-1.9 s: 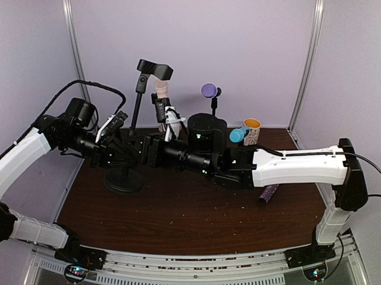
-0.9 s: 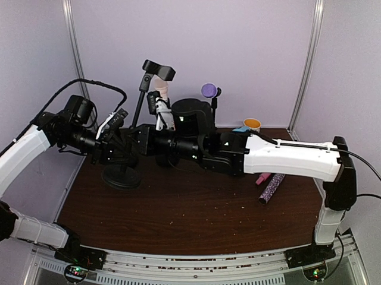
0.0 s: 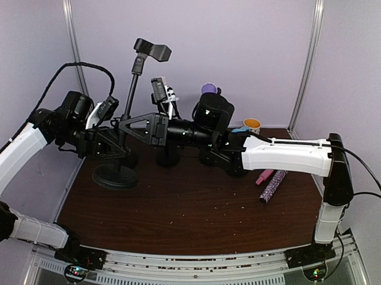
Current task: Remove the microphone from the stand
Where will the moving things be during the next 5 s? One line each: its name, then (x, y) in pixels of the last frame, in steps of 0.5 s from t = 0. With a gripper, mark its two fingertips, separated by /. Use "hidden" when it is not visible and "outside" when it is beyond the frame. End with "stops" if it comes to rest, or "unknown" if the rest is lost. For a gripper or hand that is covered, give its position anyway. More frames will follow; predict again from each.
black stand with wide clip: (127, 121) (121, 120) (130, 116) (130, 117) (125, 117) (119, 117) (116, 119) (122, 128) (122, 128) (138, 146) (143, 168)
robot's left gripper: (129, 152)/(126, 154) (125, 153)/(121, 154) (131, 146)/(129, 148) (132, 146)/(131, 148) (131, 147)/(129, 149) (124, 147)/(121, 149) (122, 145)/(119, 148) (129, 143)/(126, 145) (130, 143)/(127, 145) (122, 138)/(116, 151) (109, 141)/(110, 154)
robot's right gripper: (120, 125)/(121, 125) (116, 123)/(114, 124) (133, 110)/(144, 111) (121, 125)/(129, 125) (120, 124)/(125, 124) (111, 121)/(112, 121) (110, 117)/(107, 120) (121, 122)/(125, 123) (117, 122)/(121, 121) (130, 141)/(135, 139) (134, 170)/(139, 167)

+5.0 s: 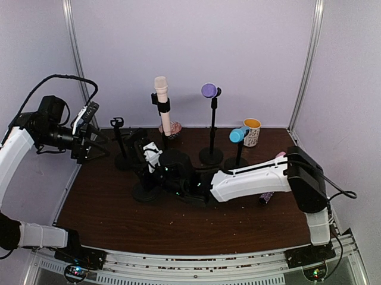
black stand with wide clip: (143, 167) (147, 181) (150, 188) (151, 188) (152, 186) (139, 180) (113, 169) (105, 162) stops
robot's left gripper: (109, 141)/(109, 153) (113, 148)/(114, 160) (132, 151)/(132, 167) (147, 151)/(145, 170) (151, 163)/(149, 172) (148, 162)/(147, 170) (108, 146)/(109, 153) (98, 137)/(102, 147) (94, 125)/(102, 139) (90, 114)/(100, 125) (94, 122)/(104, 130)
robot's right gripper: (134, 167)/(139, 163) (140, 183)/(146, 178) (144, 192)/(166, 178) (170, 164)/(195, 153) (205, 151)/(227, 145) (208, 153)/(229, 147) (208, 153)/(230, 147) (213, 152)/(235, 146) (204, 134)/(232, 130) (226, 107)/(254, 108) (231, 115)/(256, 120)

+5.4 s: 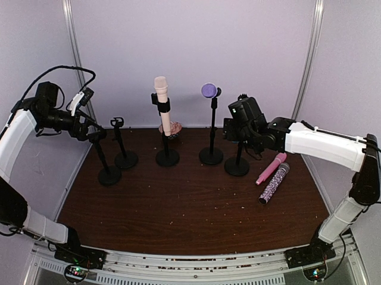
short black microphone stand: (238, 156) (238, 156) (238, 156) (237, 157) (220, 163) (191, 172) (161, 181) (144, 177) (132, 176) (130, 177) (135, 175)
blue microphone: hidden hidden hidden hidden hidden hidden (166, 153) (150, 148) (140, 146) (138, 145) (133, 135)
robot's left gripper: (94, 123)/(103, 131) (95, 125)/(103, 134) (95, 125)/(103, 134) (95, 125)/(102, 134) (95, 125)/(102, 134) (104, 133)/(109, 144) (119, 153)/(123, 163) (121, 158)/(126, 170) (129, 155)/(134, 164) (132, 157)/(135, 162) (135, 156)/(137, 160)
robot's right gripper: (227, 126)/(247, 127) (231, 126)/(244, 127) (233, 127)/(245, 128) (236, 136)/(247, 135) (238, 137)/(248, 136) (214, 150)/(223, 145) (166, 156)/(176, 150) (140, 151)/(152, 146) (132, 149)/(144, 144) (130, 149)/(142, 144) (124, 144)/(150, 134)

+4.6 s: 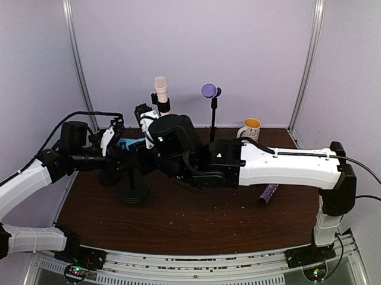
short black microphone stand: (132, 178) (136, 175) (137, 178) (134, 181) (134, 181) (134, 178) (131, 175) (122, 180) (116, 185) (113, 187) (113, 191)
blue microphone: (138, 145) (132, 131) (130, 125) (127, 126) (126, 129) (139, 135) (168, 109) (234, 124) (256, 149) (253, 163) (256, 166)
robot's left gripper: (133, 158)/(135, 161) (137, 154)/(138, 157) (138, 153)/(137, 155) (137, 157)/(135, 160) (137, 157)/(136, 160) (143, 154)/(141, 156) (142, 152)/(143, 153) (132, 164)/(132, 167) (125, 169)/(125, 173) (121, 172)/(121, 176) (119, 176)/(120, 180)
robot's right gripper: (129, 147)/(142, 143) (127, 138)/(157, 123) (127, 151)/(150, 121) (115, 133)/(128, 114) (114, 136)/(124, 119) (129, 144)/(140, 124) (144, 106)/(164, 83) (244, 110)/(255, 111) (251, 138)/(260, 142) (256, 146)/(263, 151) (257, 152)/(265, 157)

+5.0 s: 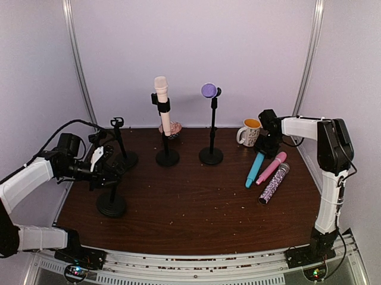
short black microphone stand: (113, 191) (114, 193) (115, 195) (114, 189) (114, 184) stops
blue microphone: (256, 166) (254, 167) (252, 167) (251, 166) (254, 168) (260, 171) stops
purple microphone: (209, 91) (209, 91) (209, 91) (209, 91) (209, 91) (209, 91) (209, 91) (209, 91) (211, 93) (213, 96) (213, 100)
tall black microphone stand: (212, 132) (212, 132) (212, 132) (212, 132) (212, 132) (212, 132) (212, 132) (212, 132) (209, 137) (205, 145) (201, 153)
robot's left gripper: (120, 175)/(120, 180) (116, 173)/(117, 180) (111, 171)/(113, 183) (109, 168)/(111, 177) (107, 162)/(109, 171) (104, 153)/(110, 172) (100, 139)/(106, 157) (99, 136)/(105, 152) (100, 133)/(105, 149) (103, 129)/(106, 142) (130, 134)/(133, 147)
robot's right gripper: (257, 152)/(265, 156) (256, 152)/(264, 157) (255, 152)/(265, 158) (251, 146)/(257, 150) (242, 153)/(247, 156) (242, 148)/(253, 153) (215, 114)/(238, 112) (202, 100)/(227, 91) (205, 91)/(223, 83) (210, 95)/(222, 89) (205, 102)/(218, 94)

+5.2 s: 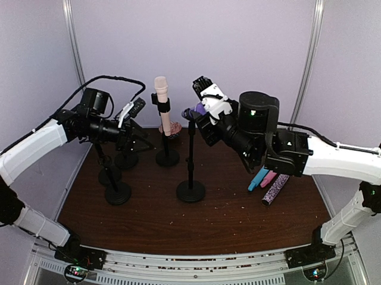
purple microphone: (200, 109) (175, 118) hidden hidden (157, 125) (157, 126) (166, 114) (239, 100) hidden (246, 148) (240, 146)
tall black microphone stand: (190, 162) (175, 175) (164, 179) (163, 181) (165, 183) (160, 178) (156, 169) (154, 166) (167, 163) (163, 168) (165, 178)
robot's left gripper: (149, 136)/(153, 147) (161, 132)/(164, 141) (160, 144)/(162, 149) (161, 144)/(161, 146) (160, 141)/(159, 144) (160, 139)/(159, 141) (150, 133)/(151, 134) (155, 130)/(156, 133) (170, 132)/(170, 135) (169, 141)/(169, 145) (165, 133)/(161, 148)
robot's right gripper: (192, 112)/(205, 102) (163, 122)/(178, 110) (143, 121)/(158, 108) (139, 122)/(154, 108) (139, 133)/(153, 117) (143, 139)/(157, 121) (162, 109)/(186, 89) (241, 100)/(258, 98) (238, 133)/(250, 128) (243, 137)/(254, 135) (241, 132)/(251, 134)

